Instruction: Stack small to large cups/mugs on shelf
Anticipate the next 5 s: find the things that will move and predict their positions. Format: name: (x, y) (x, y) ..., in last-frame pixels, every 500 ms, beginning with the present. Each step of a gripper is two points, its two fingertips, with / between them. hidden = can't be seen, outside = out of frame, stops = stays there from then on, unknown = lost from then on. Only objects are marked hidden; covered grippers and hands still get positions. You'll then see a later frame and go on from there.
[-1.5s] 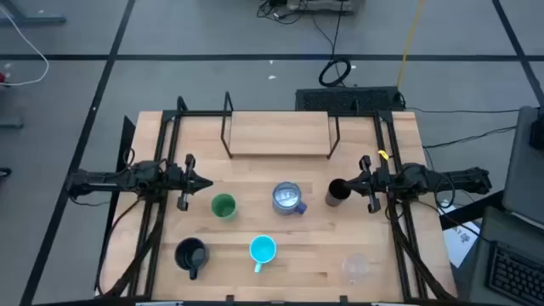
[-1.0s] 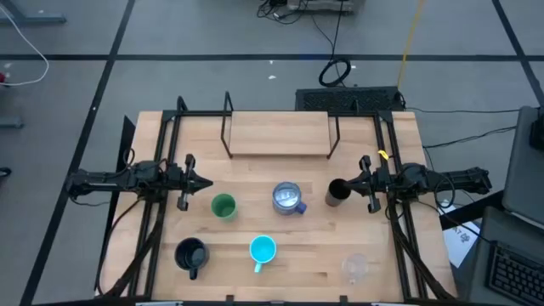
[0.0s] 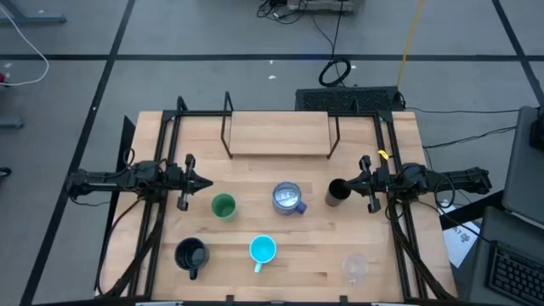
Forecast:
robot's left gripper: (213, 184)/(213, 185) (213, 184)/(213, 185) (213, 184)/(213, 185) (214, 184)/(213, 185) (213, 184)/(213, 185) (213, 184)/(213, 185) (213, 184)/(213, 185) (208, 180)/(208, 182) (199, 171)/(199, 173) (193, 164)/(192, 165) (189, 161)/(189, 163)

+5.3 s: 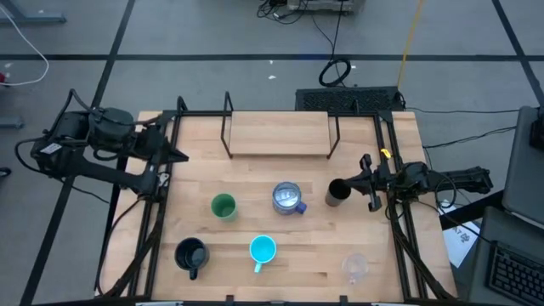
robot's left gripper: (190, 158)/(190, 160) (191, 157)/(190, 159) (191, 157)/(191, 159) (194, 165)/(194, 167) (204, 181)/(204, 182) (209, 188)/(207, 194) (215, 184)/(213, 192) (229, 189)/(228, 197) (235, 189)/(234, 197) stops
robot's right gripper: (345, 180)/(345, 180) (349, 170)/(349, 170) (343, 162)/(343, 162) (328, 162)/(328, 162) (323, 174)/(323, 174) (319, 181)/(319, 181) (334, 187)/(334, 187) (335, 199)/(338, 191) (340, 204)/(342, 195) (341, 204)/(342, 196) (338, 201)/(338, 198)

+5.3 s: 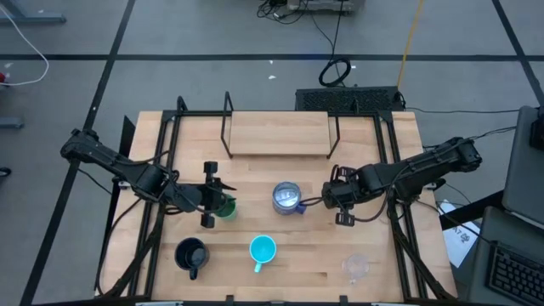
black cup: hidden hidden hidden hidden hidden (320, 187) (314, 171) (306, 140) (301, 108) (306, 104) (308, 105)
robot's left gripper: (237, 190)/(236, 198) (237, 190)/(236, 198) (237, 190)/(236, 198) (236, 195)/(235, 204) (235, 197)/(234, 205) (236, 196)/(235, 204) (240, 197)/(239, 205) (244, 186)/(244, 195) (245, 180)/(245, 188) stops
robot's right gripper: (337, 200)/(337, 200) (337, 200)/(337, 199) (336, 200)/(337, 196) (335, 199)/(336, 198) (335, 199)/(336, 195) (329, 196)/(329, 196) (318, 178)/(318, 178) (312, 139)/(312, 139) (301, 113)/(301, 113) (306, 111)/(306, 111) (310, 110)/(310, 110)

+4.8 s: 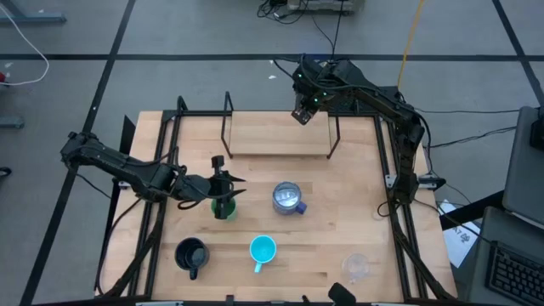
black cup: (307, 101) (309, 111) (308, 113) (307, 114) (308, 115) (310, 117) (310, 119) (309, 119) (310, 118) stops
robot's right gripper: (306, 107)/(306, 107) (309, 114)/(309, 113) (306, 114)/(306, 114) (303, 115)/(305, 112) (298, 111)/(302, 106) (307, 114)/(311, 109) (301, 133)/(305, 127) (304, 132)/(307, 127) (305, 130)/(308, 126) (307, 125)/(309, 122) (308, 123)/(310, 119)

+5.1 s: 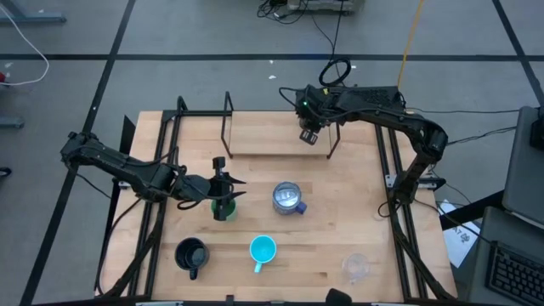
robot's left gripper: (246, 183)/(246, 191) (246, 183)/(246, 191) (246, 183)/(246, 191) (246, 184)/(246, 192) (243, 196)/(243, 204) (242, 202)/(241, 210) (243, 204)/(243, 212) (245, 210)/(244, 218) (245, 205)/(244, 213) (245, 200)/(244, 208) (245, 197)/(245, 205)
robot's right gripper: (308, 122)/(310, 119) (306, 121)/(308, 117) (300, 128)/(302, 124) (296, 166)/(297, 161) (299, 198)/(300, 193) (301, 222)/(302, 217) (295, 233)/(295, 228) (299, 233)/(299, 228) (300, 233)/(302, 224) (306, 239)/(311, 224) (306, 223)/(312, 209)

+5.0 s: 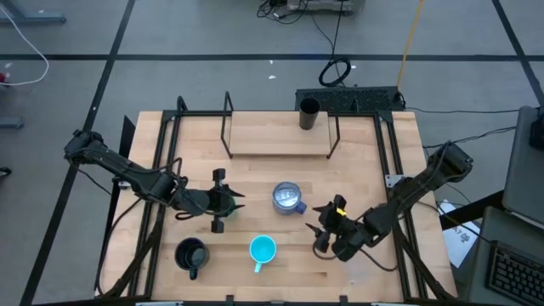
purple mug with clear lid: (288, 199) (287, 198) (286, 197) (286, 196) (285, 195) (283, 194) (280, 187) (280, 173) (285, 156) (285, 150) (281, 145)
robot's left gripper: (245, 197)/(245, 205) (245, 197)/(245, 205) (245, 197)/(245, 205) (247, 197)/(246, 205) (247, 197)/(246, 205) (247, 197)/(246, 205) (248, 197)/(248, 205) (264, 204)/(264, 213) (275, 194)/(276, 207) (278, 181)/(281, 198) (280, 171)/(283, 186)
robot's right gripper: (306, 223)/(312, 209) (301, 210)/(307, 198) (300, 205)/(305, 196) (297, 204)/(300, 197) (296, 200)/(299, 195) (295, 200)/(297, 195) (292, 194)/(294, 190) (293, 182)/(296, 178) (297, 166)/(300, 163) (298, 162)/(301, 158) (295, 156)/(298, 152)

